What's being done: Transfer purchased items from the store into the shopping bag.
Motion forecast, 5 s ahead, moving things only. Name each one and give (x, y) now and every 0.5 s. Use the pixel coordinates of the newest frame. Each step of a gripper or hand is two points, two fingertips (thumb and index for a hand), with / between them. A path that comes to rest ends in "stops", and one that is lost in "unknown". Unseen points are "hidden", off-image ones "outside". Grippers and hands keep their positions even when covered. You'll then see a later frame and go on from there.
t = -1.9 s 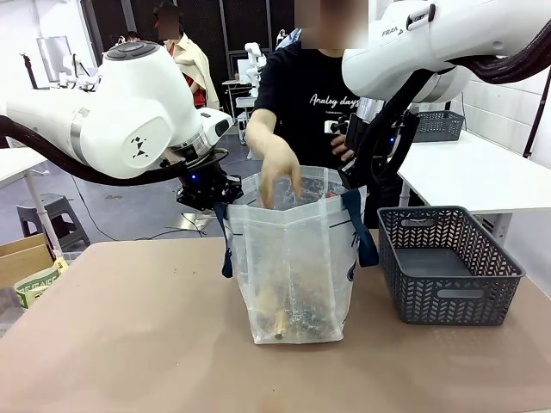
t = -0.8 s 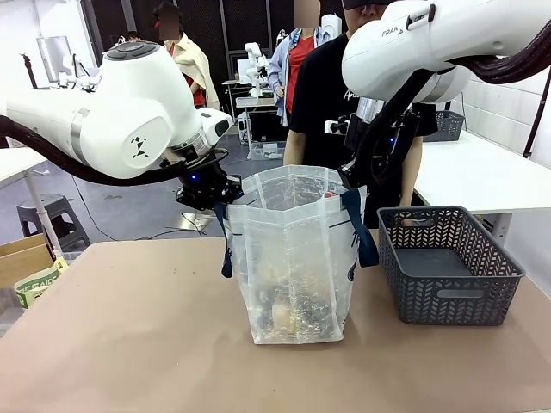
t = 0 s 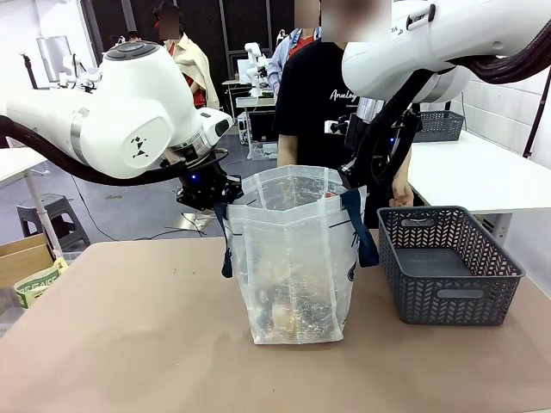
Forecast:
translucent shopping bag with navy handles: (294, 255) (294, 255) (295, 255) (296, 255) (296, 255) (296, 255) (297, 257) (297, 262) (298, 268) stops
dark gray plastic basket: (446, 266) (445, 265) (452, 221) (459, 176) (474, 158) (492, 162) (499, 164) stops
hand on the left: outside outside outside (418, 147)/(433, 166) (438, 149)/(456, 165) (467, 151)/(485, 166) (478, 151)/(494, 169) (448, 170)/(458, 187) (374, 219)/(369, 230) (367, 228)/(359, 238) (370, 229)/(363, 239)
hand on the right: (391, 202)/(399, 209) (414, 207)/(410, 224) (414, 179)/(416, 190) (413, 150)/(422, 156) (426, 141)/(437, 146) (445, 146)/(457, 152) (452, 147)/(466, 151) (453, 146)/(467, 147) outside outside outside
robot's left gripper: (224, 217)/(224, 217) (224, 217)/(224, 217) (225, 216)/(225, 216) (243, 217)/(243, 217) (245, 219)/(244, 219) (250, 220)/(250, 220) (249, 219)/(248, 219) (271, 218)/(271, 218) (281, 215)/(280, 215) (282, 215)/(281, 215) (286, 210)/(286, 210)
robot's right gripper: (356, 207)/(356, 208) (356, 207)/(356, 208) (354, 207)/(354, 207) (347, 207)/(346, 207) (348, 207)/(347, 207) (339, 211)/(338, 211) (337, 210)/(337, 210) (315, 212)/(314, 212) (305, 211)/(305, 211) (304, 211)/(304, 211) (299, 210)/(298, 210)

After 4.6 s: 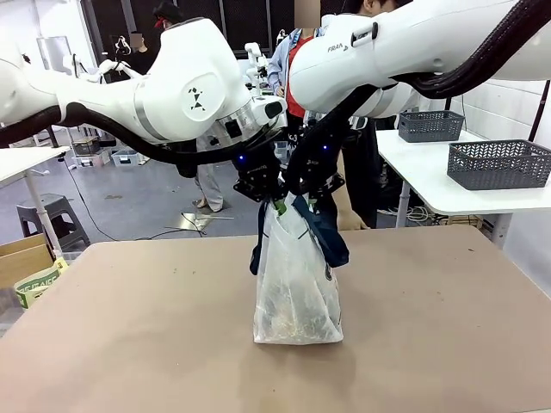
dark gray plastic basket: (431, 126) (431, 126) (431, 126) (430, 128) (427, 133) (440, 141) (453, 145) (457, 145) stops
hand on the right: outside outside outside (400, 126)/(402, 130) (409, 127)/(409, 133) (425, 133)/(424, 140) outside outside outside outside outside
robot's left gripper: (283, 213)/(283, 213) (287, 210)/(286, 210) (302, 198)/(285, 203) (307, 190)/(274, 202) (310, 193)/(274, 205) (304, 203)/(267, 210) (298, 210)/(277, 213) (285, 214)/(282, 215) stops
robot's right gripper: (303, 211)/(302, 211) (298, 210)/(298, 209) (295, 209)/(294, 209) (291, 206)/(290, 206) (291, 205)/(290, 205) (291, 206)/(290, 206) (290, 206)/(290, 206) (290, 207)/(290, 207) (289, 207)/(288, 206) (299, 194)/(285, 186) (333, 181)/(306, 160)

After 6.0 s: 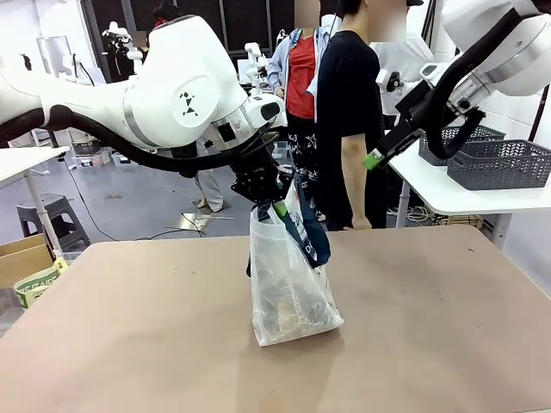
translucent shopping bag with navy handles: (291, 269) (291, 269) (270, 256) (229, 237) (182, 226) (117, 223) (138, 231) (124, 228) (87, 226) (65, 239) (66, 251)
hand on the left: (344, 228)/(355, 237) (319, 219)/(325, 230) (310, 207)/(319, 219) (310, 207)/(318, 218) (308, 206)/(316, 216) (307, 201)/(311, 209) stops
robot's left gripper: (282, 215)/(281, 215) (282, 215)/(281, 215) (262, 204)/(261, 204) (234, 180)/(233, 180) (175, 163)/(174, 163) (122, 163)/(122, 163) (130, 172)/(129, 172) (117, 170)/(116, 170) (80, 168)/(79, 168) (51, 186)/(50, 186) (53, 197)/(52, 196)

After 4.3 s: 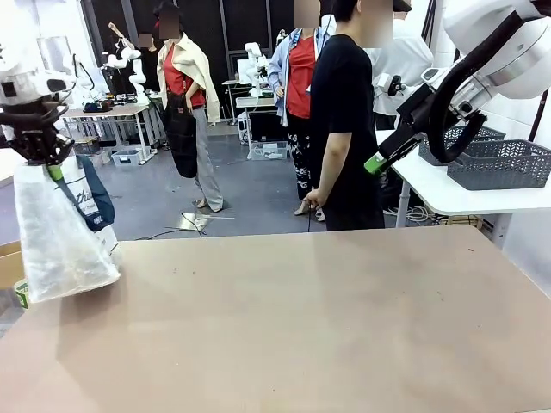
translucent shopping bag with navy handles: (65, 233) (65, 249) (67, 255) (65, 259) (59, 263) (59, 263) (65, 267) stops
hand on the left: (303, 200)/(309, 209) (306, 201)/(311, 209) (307, 202)/(312, 210) (307, 202)/(312, 210) (306, 202)/(311, 209) (306, 202)/(311, 210) (307, 203)/(313, 211) (311, 206)/(318, 213) (310, 212)/(319, 219) stops
robot's left gripper: (59, 178)/(59, 178) (51, 194)/(51, 194) (54, 206)/(53, 206) (46, 210)/(45, 210) (38, 220)/(37, 219) (40, 218)/(37, 217) (47, 215)/(29, 210) (51, 207)/(21, 200) (50, 205)/(18, 198) (50, 205)/(17, 198) (50, 203)/(21, 194)

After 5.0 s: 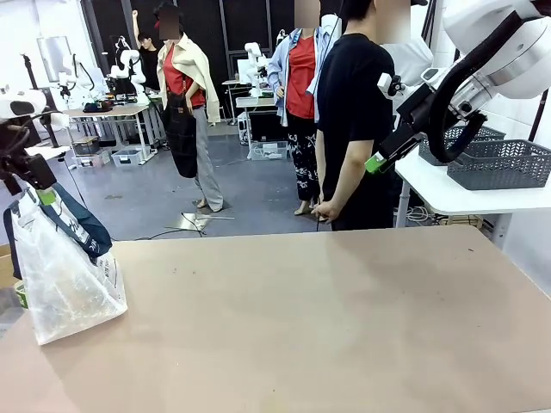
robot's left gripper: (50, 203)/(21, 194) (74, 187)/(70, 169) (106, 189)/(117, 167) (126, 189)/(139, 166) (128, 194)/(142, 172) stops

